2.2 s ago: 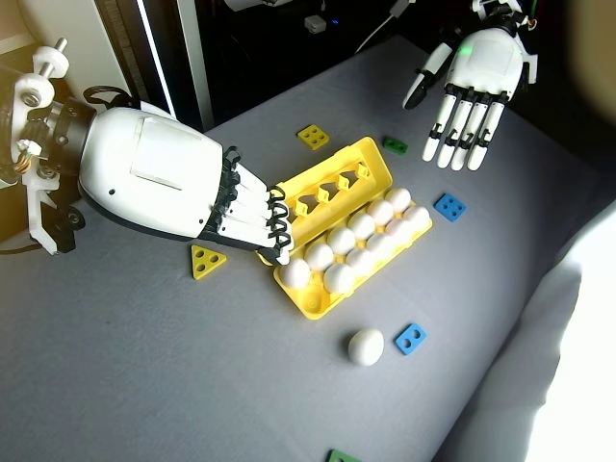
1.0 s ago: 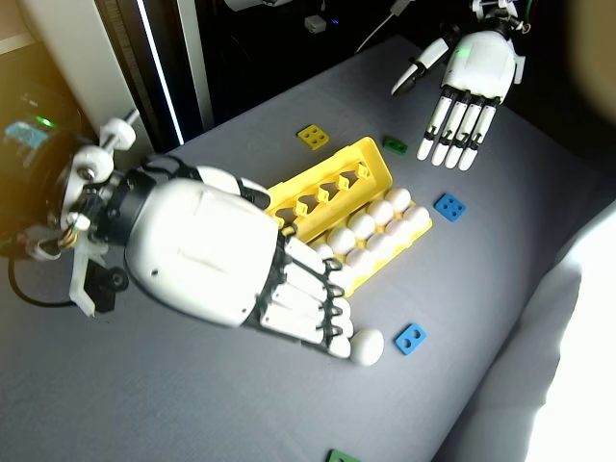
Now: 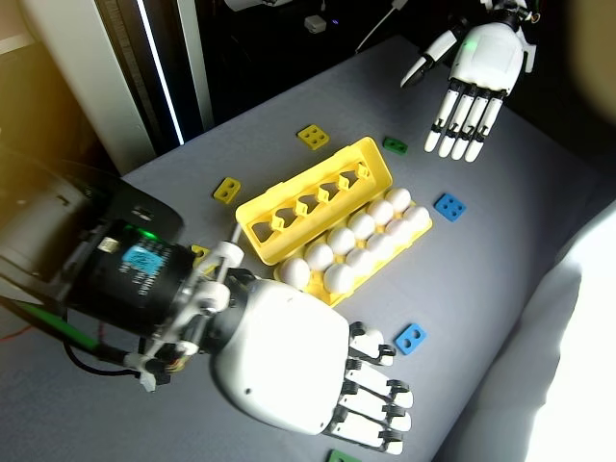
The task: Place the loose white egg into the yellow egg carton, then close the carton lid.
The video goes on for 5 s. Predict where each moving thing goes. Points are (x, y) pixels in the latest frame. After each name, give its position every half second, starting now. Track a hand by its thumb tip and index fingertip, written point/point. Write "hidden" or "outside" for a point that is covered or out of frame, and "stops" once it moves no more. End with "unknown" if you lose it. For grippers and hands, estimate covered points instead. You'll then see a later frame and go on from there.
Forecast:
left robot hand: (316, 316)/(389, 359) (337, 332)/(396, 365) (350, 337)/(402, 361) (360, 341)/(406, 358) (355, 340)/(398, 355) (353, 341)/(391, 354) (352, 341)/(386, 353) (352, 341)/(385, 351) stops
right robot hand: (401, 86)/(428, 149) (393, 80)/(414, 145) (384, 80)/(399, 144) (377, 79)/(387, 143) (379, 80)/(391, 144) (379, 81)/(390, 145) stops

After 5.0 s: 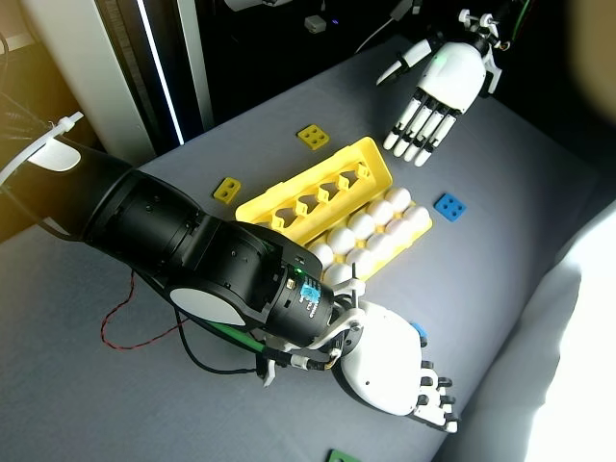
left robot hand: (352, 340)/(383, 349) (352, 330)/(384, 342) (352, 320)/(385, 335) (341, 306)/(374, 323) (314, 286)/(343, 306) (315, 283)/(346, 303) (312, 281)/(344, 300) (313, 275)/(354, 300) (316, 267)/(369, 301) (312, 260)/(375, 299) (294, 252)/(366, 291)
right robot hand: (376, 85)/(387, 147) (376, 84)/(386, 147) (375, 83)/(385, 147) (374, 83)/(384, 146) (374, 84)/(384, 146) (374, 83)/(383, 146) (373, 83)/(383, 146) (373, 83)/(383, 146) (373, 83)/(383, 146) (371, 82)/(381, 145) (366, 81)/(375, 143)

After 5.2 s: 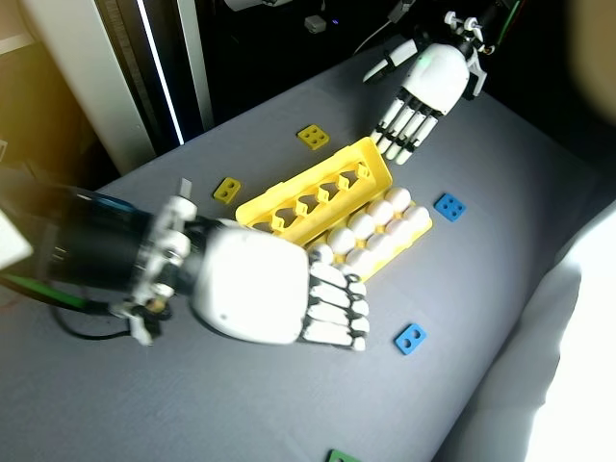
yellow egg carton: (334, 227) (334, 227) (334, 227) (334, 227) (341, 234) (351, 243) (356, 248) stops
left robot hand: (287, 248)/(363, 288) (240, 223)/(314, 274) (220, 187)/(292, 232) (214, 177)/(290, 216) (212, 175)/(290, 211) (211, 173)/(290, 207) (210, 172)/(291, 206) (210, 176)/(290, 215) (211, 179)/(292, 220) (209, 172)/(291, 210) (206, 163)/(289, 198)
right robot hand: (364, 81)/(372, 142) (354, 80)/(360, 142) (348, 81)/(352, 144) (340, 83)/(343, 147) (343, 86)/(348, 151) (347, 91)/(357, 157) (350, 95)/(361, 162) (364, 91)/(383, 158) (374, 74)/(395, 142) (375, 55)/(390, 119) (371, 46)/(381, 107)

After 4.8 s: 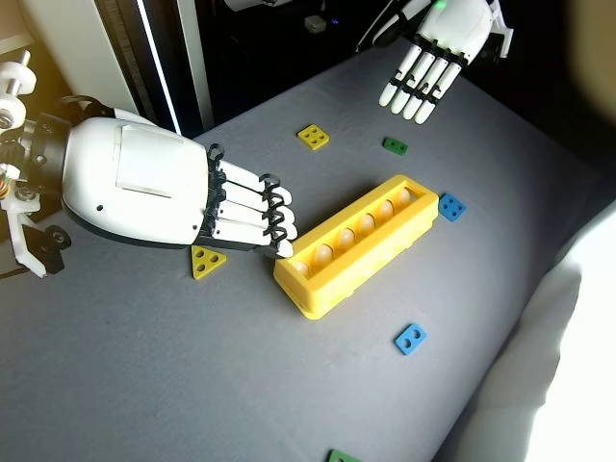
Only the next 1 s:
right robot hand: (373, 43)/(383, 104) (369, 51)/(378, 113) (367, 56)/(380, 117)

